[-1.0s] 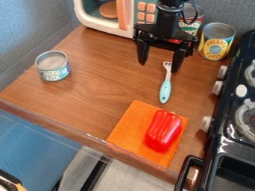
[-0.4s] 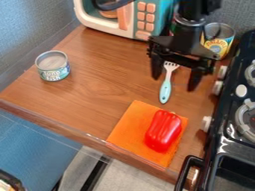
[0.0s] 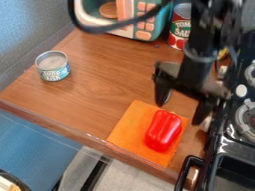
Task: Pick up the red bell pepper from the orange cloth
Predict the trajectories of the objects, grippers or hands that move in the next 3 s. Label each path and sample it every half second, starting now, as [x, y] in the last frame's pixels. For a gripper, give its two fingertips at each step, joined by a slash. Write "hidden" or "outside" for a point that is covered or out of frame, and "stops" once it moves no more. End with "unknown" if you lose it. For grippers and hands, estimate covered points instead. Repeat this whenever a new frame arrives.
red bell pepper: [163, 131] [164, 133] [159, 119] [148, 82] [139, 70] [131, 65] [126, 62]
black robot gripper: [159, 106]/[194, 125] [145, 130]/[177, 152] [139, 120]/[170, 139] [130, 85]/[159, 97] [124, 74]/[150, 83] [118, 69]/[141, 76] [115, 66]/[136, 72]

